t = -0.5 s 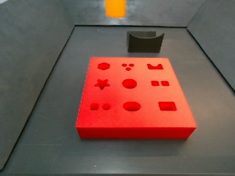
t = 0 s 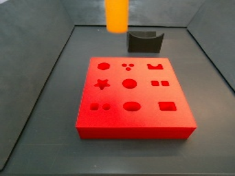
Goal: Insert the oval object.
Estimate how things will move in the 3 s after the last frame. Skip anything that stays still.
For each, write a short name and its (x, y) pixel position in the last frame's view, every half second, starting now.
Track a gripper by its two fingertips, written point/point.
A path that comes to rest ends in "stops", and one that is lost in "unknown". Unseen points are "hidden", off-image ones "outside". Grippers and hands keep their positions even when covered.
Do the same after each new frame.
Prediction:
orange oval peg: (117, 15) (126, 30) (135, 44) (138, 62) (134, 84) (128, 90) (132, 95)
robot gripper: outside outside outside (128, 60)/(151, 55) (124, 82)/(147, 77) (117, 89)/(140, 85) (123, 98)/(143, 94)

